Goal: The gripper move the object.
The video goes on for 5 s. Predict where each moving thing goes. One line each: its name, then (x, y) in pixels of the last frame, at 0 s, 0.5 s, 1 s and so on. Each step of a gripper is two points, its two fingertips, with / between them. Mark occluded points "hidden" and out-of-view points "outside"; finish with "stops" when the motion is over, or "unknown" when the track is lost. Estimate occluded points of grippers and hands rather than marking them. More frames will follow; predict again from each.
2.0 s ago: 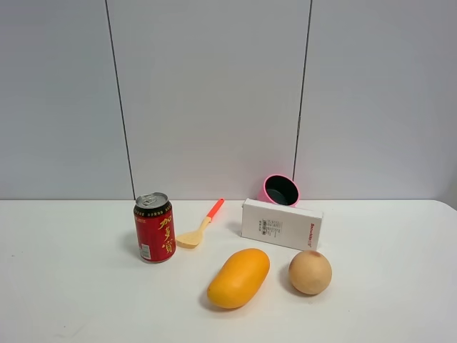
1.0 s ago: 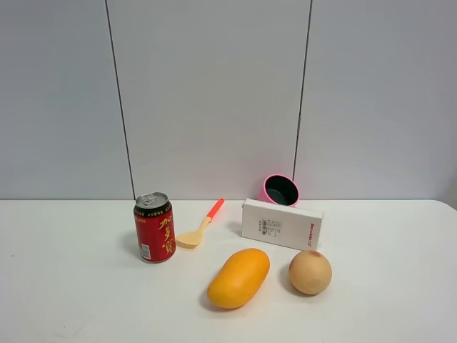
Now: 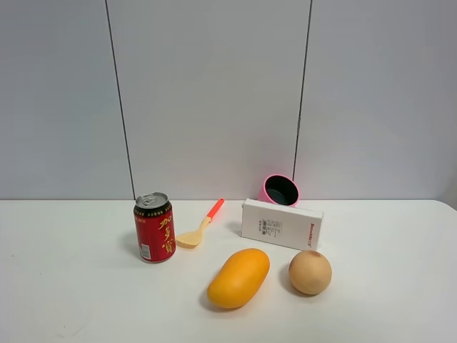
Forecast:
white cardboard box: (282, 225) (282, 225) (282, 225) (282, 225) (282, 225) (282, 225) (282, 225) (284, 227) (288, 219) (250, 183) (106, 119)
black robot gripper: outside (390, 32)/(447, 75) (346, 95)/(395, 113) (302, 158)/(342, 150) (267, 206)/(301, 180) (261, 212)/(296, 191) (262, 236)/(295, 214) (269, 236)/(290, 221) (276, 220)/(285, 213) (233, 177)/(246, 171) (80, 99)/(109, 93)

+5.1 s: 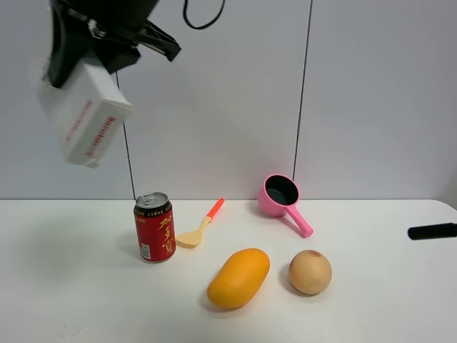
white cardboard box: (83, 109) (42, 153) (62, 181) (81, 208) (91, 227) (91, 238) (91, 248) (93, 254) stops
black robot gripper: (56, 86)/(87, 80) (34, 129)/(70, 131) (55, 160)/(85, 163) (77, 191)/(99, 194) (87, 212)/(107, 216) (86, 224)/(106, 228) (85, 236)/(106, 239) (85, 241)/(108, 245) (85, 239)/(114, 244) (75, 225)/(118, 232) (64, 150)/(128, 149)

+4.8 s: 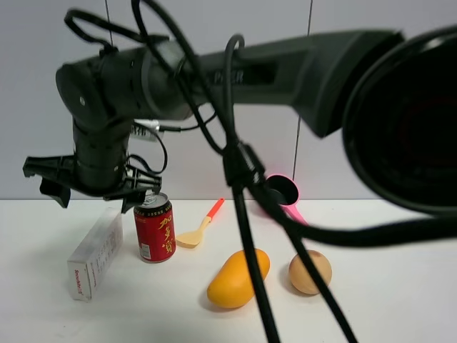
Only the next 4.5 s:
black robot gripper: (65, 207)/(124, 213) (61, 70)/(134, 59) outside outside (354, 126)/(364, 131) outside outside outside outside outside

